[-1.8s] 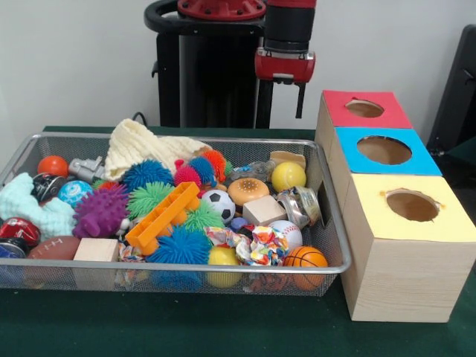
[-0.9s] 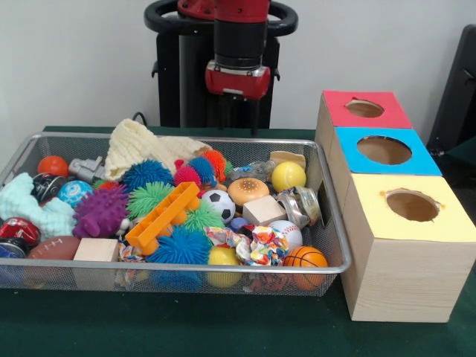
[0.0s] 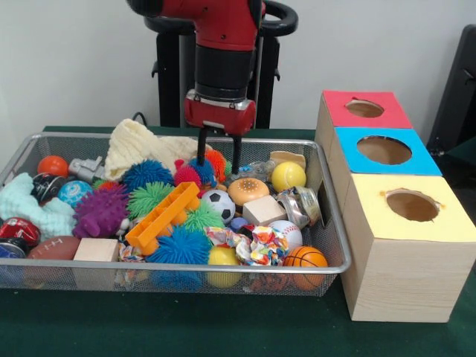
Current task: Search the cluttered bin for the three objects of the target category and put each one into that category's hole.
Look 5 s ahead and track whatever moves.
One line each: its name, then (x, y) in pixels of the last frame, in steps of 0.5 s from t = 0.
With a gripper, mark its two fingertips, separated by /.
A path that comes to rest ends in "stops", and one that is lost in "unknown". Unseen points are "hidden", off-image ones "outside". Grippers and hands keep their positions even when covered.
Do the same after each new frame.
gripper: (225, 173)/(202, 168) (280, 184)/(254, 180) (314, 180)/(289, 177) (253, 185)/(228, 180) (187, 183)/(163, 176) (220, 173)/(197, 169) (242, 161)/(219, 158) (229, 151)/(207, 148) (210, 145)/(188, 141) (202, 143)/(180, 137) (201, 144)/(180, 138)

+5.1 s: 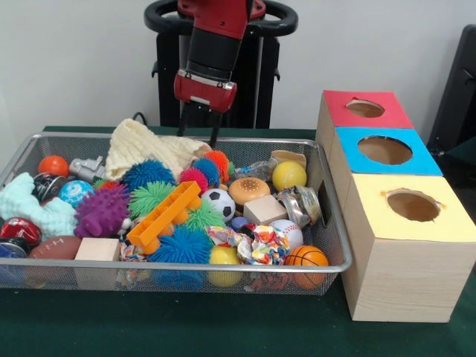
small soccer ball: (218, 206) (218, 206) (218, 206) (218, 206) (218, 206) (218, 206) (218, 206) (218, 206) (218, 206) (217, 206) (196, 209)
long orange plastic block: (164, 216) (164, 216) (164, 216) (164, 216) (164, 216) (164, 216) (164, 216) (164, 216) (164, 216) (164, 216) (151, 221)
multicolored spiky caterpillar toy: (206, 172) (206, 172) (206, 172) (206, 172) (206, 172) (205, 172) (205, 173) (205, 173) (204, 173) (204, 173) (196, 174)
gripper: (203, 145)/(182, 139) (229, 156)/(207, 152) (243, 160)/(221, 157) (245, 160)/(223, 157) (247, 161)/(225, 158) (243, 162)/(221, 158) (245, 161)/(223, 157) (255, 162)/(232, 158) (264, 174)/(242, 169) (223, 199)/(204, 191) (204, 205)/(185, 196)

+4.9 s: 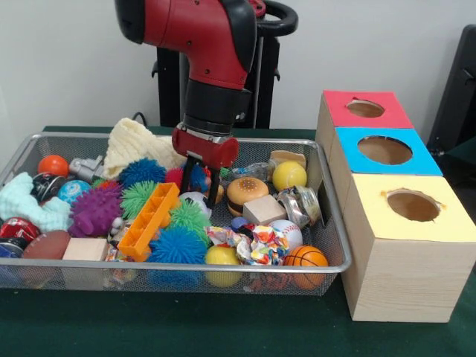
small soccer ball: (193, 209) (207, 207) stops
gripper: (201, 205)/(183, 197) (216, 201)/(197, 192) (238, 195)/(219, 185) (235, 197)/(217, 187) (232, 195)/(214, 185) (237, 181)/(220, 172) (244, 177)/(227, 168) (255, 177)/(237, 168) (272, 175)/(253, 166) (280, 173)/(261, 166) (271, 169)/(252, 162)

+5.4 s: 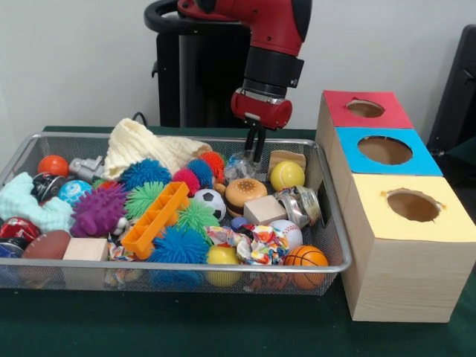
crushed clear plastic bottle: (243, 167) (243, 165) (242, 161) (243, 154) (251, 142) (273, 133) (273, 109) (248, 71) (271, 62) (306, 76) (336, 94)
gripper: (247, 158)/(247, 158) (249, 156)/(249, 156) (249, 153)/(249, 153) (247, 141)/(247, 141) (260, 125)/(260, 125) (287, 116)/(287, 116) (287, 93)/(287, 93) (246, 46)/(246, 46) (285, 46)/(285, 46) (314, 64)/(314, 64) (344, 79)/(344, 79)

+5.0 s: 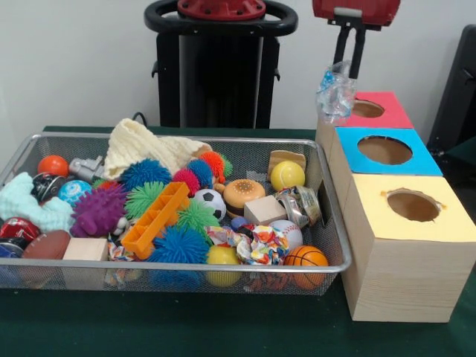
crushed clear plastic bottle: (336, 94) (372, 109) (368, 120) (353, 128) (351, 125) (366, 121) (365, 122) (363, 116) (399, 105) (405, 109) (386, 120)
gripper: (344, 79)/(344, 79) (378, 93)/(378, 93) (375, 104)/(375, 104) (350, 112)/(350, 112) (356, 106)/(356, 106) (370, 104)/(370, 104) (358, 108)/(358, 108) (364, 98)/(364, 98) (403, 91)/(403, 91) (398, 98)/(398, 98) (372, 115)/(372, 115)

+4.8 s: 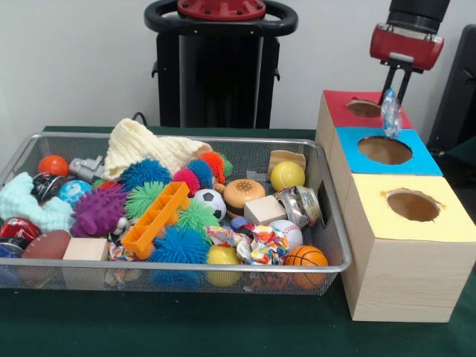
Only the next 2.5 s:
crushed clear plastic bottle: (391, 114) (375, 133) (385, 138) (396, 140) hidden hidden
gripper: (386, 106)/(386, 106) (371, 121)/(371, 121) (383, 127)/(383, 127) (398, 130)/(398, 130) (410, 134)/(388, 127) (398, 137)/(373, 129)

